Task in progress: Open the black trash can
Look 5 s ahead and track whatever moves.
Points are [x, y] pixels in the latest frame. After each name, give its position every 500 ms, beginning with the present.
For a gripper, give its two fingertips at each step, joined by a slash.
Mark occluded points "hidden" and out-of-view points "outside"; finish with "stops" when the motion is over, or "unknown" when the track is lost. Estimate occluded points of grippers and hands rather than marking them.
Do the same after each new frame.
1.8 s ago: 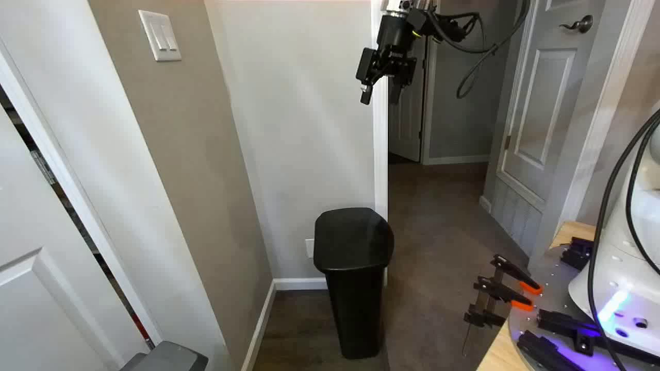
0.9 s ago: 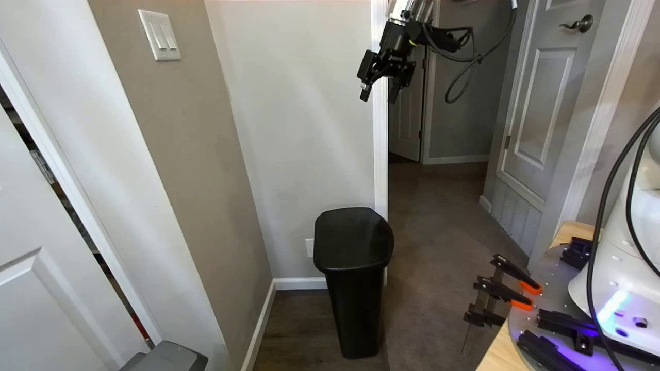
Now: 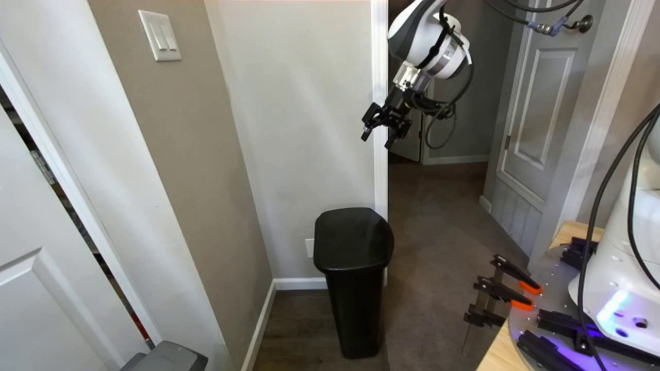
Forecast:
gripper: [386, 148]/[364, 141] [381, 162]/[360, 154] [381, 162]/[360, 153] [382, 162]/[361, 154] [384, 169]/[366, 158] [388, 188]/[370, 177] [390, 205]/[374, 194] [391, 208]/[374, 197] [391, 208]/[374, 197] [393, 212]/[377, 202] [396, 225]/[381, 213]

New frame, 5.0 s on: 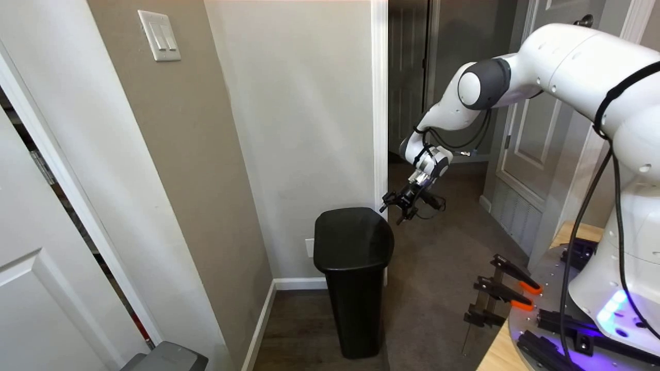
black trash can lid: [354, 238] [354, 238] [354, 238] [353, 237] [353, 235] [352, 233] [350, 230] [347, 226] [342, 223] [337, 220] [332, 218]
gripper: [396, 225]/[381, 213] [394, 234]/[379, 222] [390, 239]/[376, 227] [389, 234]/[375, 221] [389, 225]/[375, 212] [387, 222]/[373, 209] [380, 215]/[366, 203] [376, 205]/[360, 193] [368, 192]/[350, 182] [358, 191]/[337, 183] [347, 191]/[323, 186]

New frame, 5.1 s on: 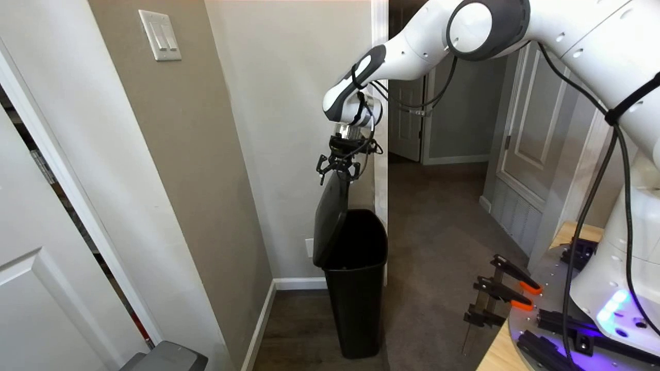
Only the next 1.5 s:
black trash can lid: [331, 217] [328, 217] [320, 216] [305, 216]
gripper: [346, 190]/[322, 186] [343, 188]/[319, 187] [331, 191]/[306, 192] [311, 193]/[285, 195]

